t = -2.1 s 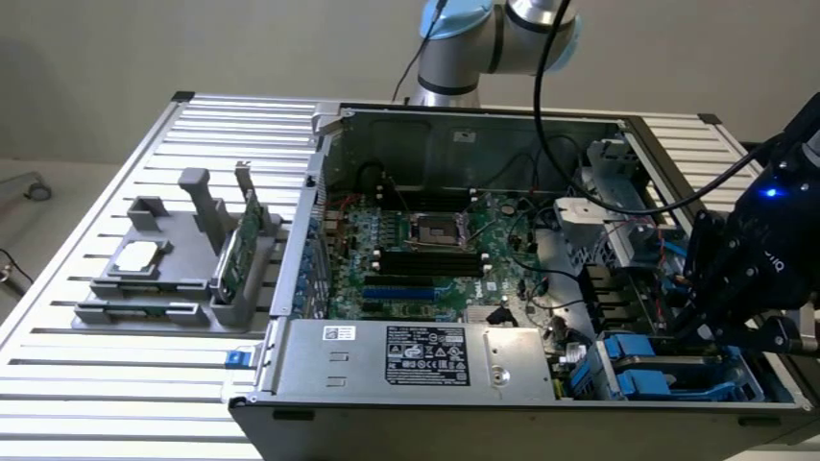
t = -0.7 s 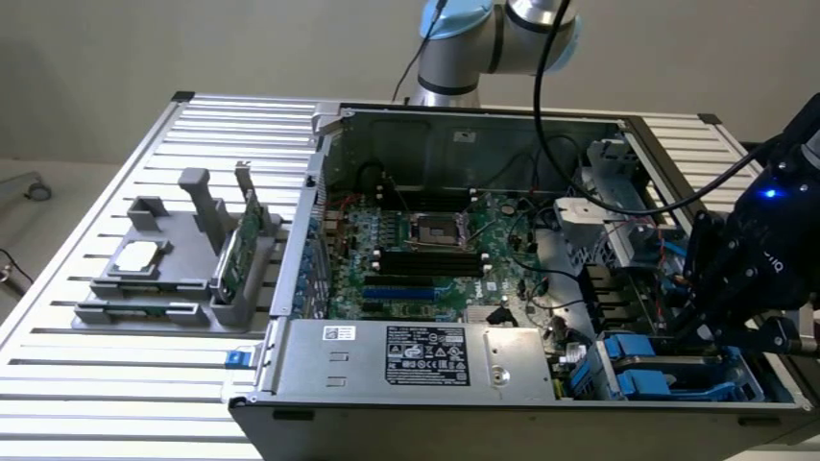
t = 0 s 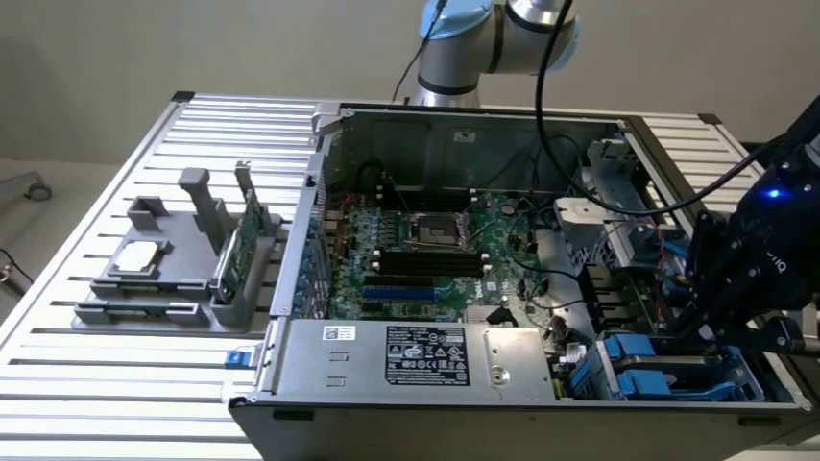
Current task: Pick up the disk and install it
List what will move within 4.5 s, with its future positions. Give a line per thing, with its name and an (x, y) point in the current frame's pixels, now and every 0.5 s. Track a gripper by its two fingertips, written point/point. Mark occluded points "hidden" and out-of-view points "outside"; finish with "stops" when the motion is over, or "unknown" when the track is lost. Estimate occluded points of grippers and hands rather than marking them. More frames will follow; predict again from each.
gripper: (682, 344)/(679, 337) (683, 344)/(680, 337) (682, 346)/(680, 339) (681, 349)/(679, 342) (681, 348)/(679, 341) (689, 342)/(685, 334) (702, 347)/(688, 314) (711, 353)/(687, 301) (710, 352)/(688, 301) (704, 343)/(690, 311)

